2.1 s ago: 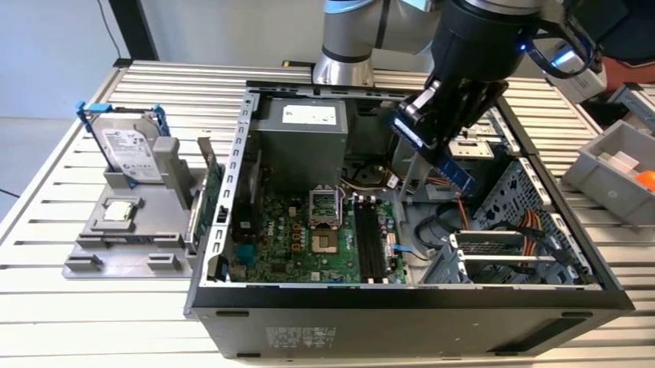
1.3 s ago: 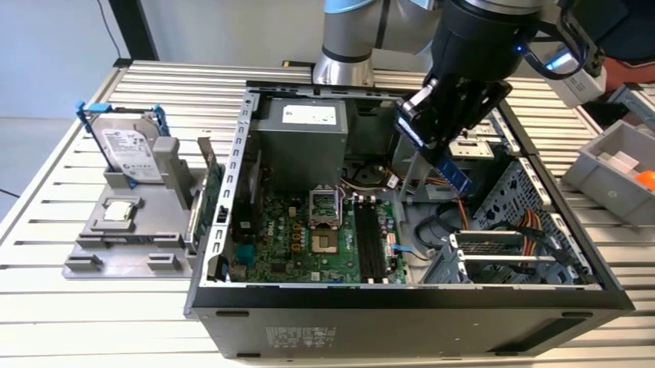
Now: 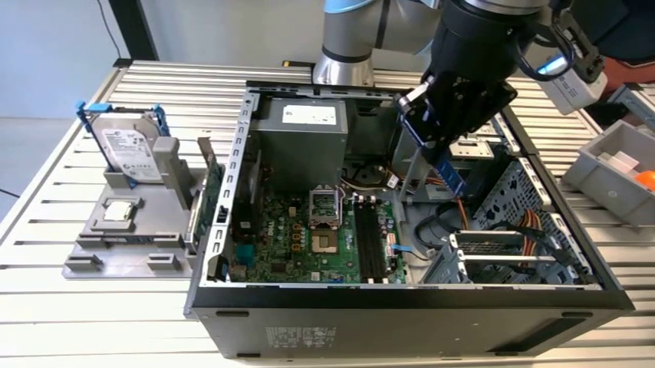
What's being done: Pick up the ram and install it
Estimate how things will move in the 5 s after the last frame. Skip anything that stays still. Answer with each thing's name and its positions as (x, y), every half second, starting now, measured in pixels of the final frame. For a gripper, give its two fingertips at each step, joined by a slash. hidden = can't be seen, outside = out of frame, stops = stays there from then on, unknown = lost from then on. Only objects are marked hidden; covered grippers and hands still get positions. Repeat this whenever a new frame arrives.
RAM stick: (433, 151) (433, 151) (433, 152) (433, 152) (433, 153) (432, 154) (432, 155) (432, 155) (430, 159) (428, 161) (427, 163)

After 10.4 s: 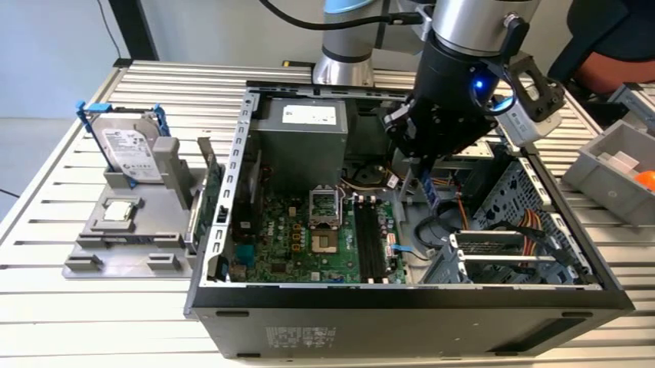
RAM stick: (419, 169) (418, 170) (417, 172) (416, 174) (416, 176) (416, 176) (415, 176) (414, 177) (412, 182) stops
gripper: (419, 172)/(419, 172) (419, 173)/(419, 173) (418, 175)/(418, 175) (417, 177)/(417, 177) (416, 179)/(416, 179) (416, 179)/(416, 179) (416, 179)/(416, 179) (416, 180)/(416, 180) (413, 184)/(413, 184) (411, 188)/(411, 188) (409, 192)/(409, 192)

